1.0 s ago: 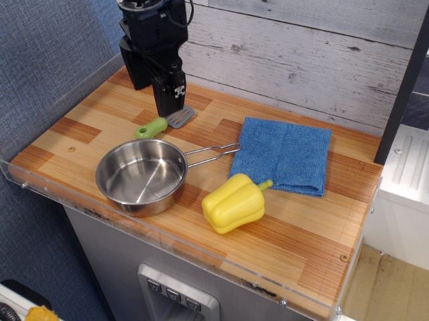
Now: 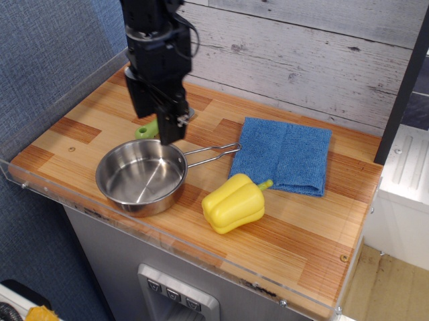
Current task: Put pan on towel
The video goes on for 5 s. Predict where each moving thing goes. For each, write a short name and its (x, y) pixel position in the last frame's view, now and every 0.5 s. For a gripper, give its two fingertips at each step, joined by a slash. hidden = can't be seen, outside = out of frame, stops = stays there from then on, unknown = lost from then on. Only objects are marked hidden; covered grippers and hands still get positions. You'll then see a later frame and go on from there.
steel pan: (144, 177) (144, 177) (144, 177) (149, 171) (153, 166) (134, 127) (151, 80) (226, 105) (263, 124) (263, 134) (263, 136)
blue towel: (282, 156) (282, 156) (282, 156) (282, 156) (282, 156) (282, 156) (282, 156) (282, 156) (282, 156) (278, 152) (276, 149)
black gripper: (145, 115)/(172, 142) (147, 145)/(173, 175) (155, 184)/(180, 216) (160, 189)/(176, 209) (166, 193)/(172, 203) (147, 151)/(155, 160) (164, 106)/(171, 114) (233, 131)/(240, 141) (269, 150)/(275, 160) (267, 164)/(273, 173) (263, 162)/(273, 179)

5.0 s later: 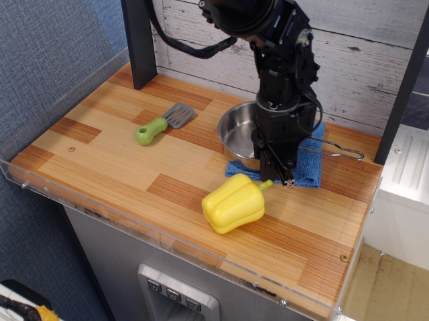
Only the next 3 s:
black gripper: (263, 162)/(273, 179) (228, 122)/(248, 145) (193, 82)/(223, 111) (166, 81)/(196, 105) (150, 79)/(179, 102) stops

